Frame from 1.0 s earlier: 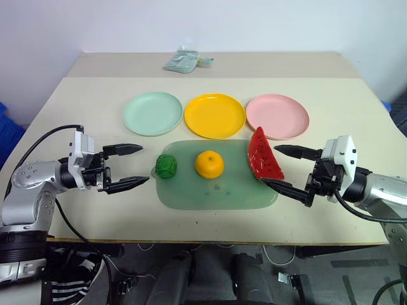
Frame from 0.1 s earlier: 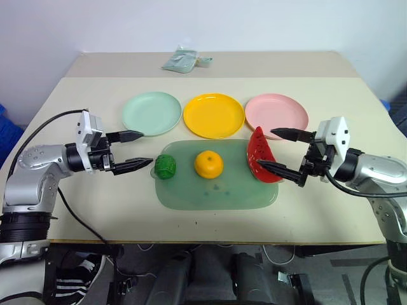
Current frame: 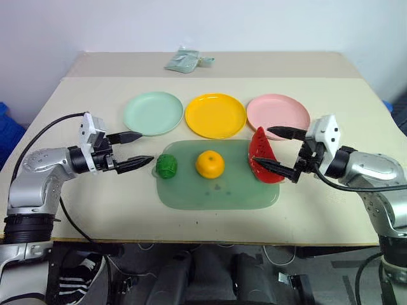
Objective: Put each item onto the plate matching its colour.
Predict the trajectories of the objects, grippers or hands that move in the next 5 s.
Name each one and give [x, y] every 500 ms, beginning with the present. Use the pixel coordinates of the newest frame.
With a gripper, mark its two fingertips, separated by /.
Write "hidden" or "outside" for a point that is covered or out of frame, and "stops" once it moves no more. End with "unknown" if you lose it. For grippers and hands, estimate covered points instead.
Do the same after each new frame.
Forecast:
green toy vegetable: [166, 166] [166, 161] [166, 156] [160, 130] [154, 122] [149, 115] stops
orange fruit: [209, 165] [209, 165] [209, 165] [209, 165] [209, 165] [209, 165] [209, 165] [209, 165] [209, 165] [211, 160] [214, 139]
left gripper: [142, 135]/[155, 157] [153, 139]/[164, 158] [164, 143]/[173, 160] [163, 122]/[173, 135] [154, 105]/[172, 115] [158, 85]/[178, 100] [203, 140]/[204, 167] [218, 142]/[222, 168] [221, 145]/[224, 172] [222, 146]/[225, 166] [218, 121]/[224, 143]
right gripper: [266, 129]/[252, 158] [263, 129]/[249, 160] [259, 128]/[246, 161] [256, 124]/[243, 157] [252, 112]/[234, 143] [245, 107]/[225, 135] [252, 110]/[233, 137] [276, 132]/[261, 163] [273, 132]/[258, 162] [270, 131]/[255, 162] [271, 126]/[253, 154]

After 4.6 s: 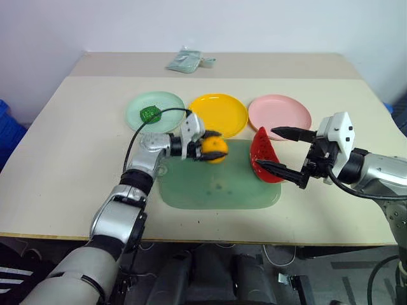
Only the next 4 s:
orange fruit: [214, 149] [213, 137] [213, 124] stops
red watermelon slice: [263, 158] [263, 158] [263, 158] [263, 158] [263, 158] [262, 158] [268, 129] [281, 104] [288, 111]
left gripper: [222, 134]/[228, 154] [217, 118]/[222, 140] [212, 102]/[217, 127] [180, 130]/[180, 156] [170, 137]/[170, 163] [171, 138]/[171, 164] [173, 136]/[174, 163] [177, 134]/[179, 160] [173, 136]/[176, 163]
right gripper: [270, 130]/[254, 160] [271, 125]/[253, 153] [273, 121]/[252, 145] [276, 131]/[255, 149] [274, 141]/[256, 154] [269, 147]/[255, 158] [277, 123]/[263, 132] [280, 104]/[271, 117] [282, 79]/[257, 99]

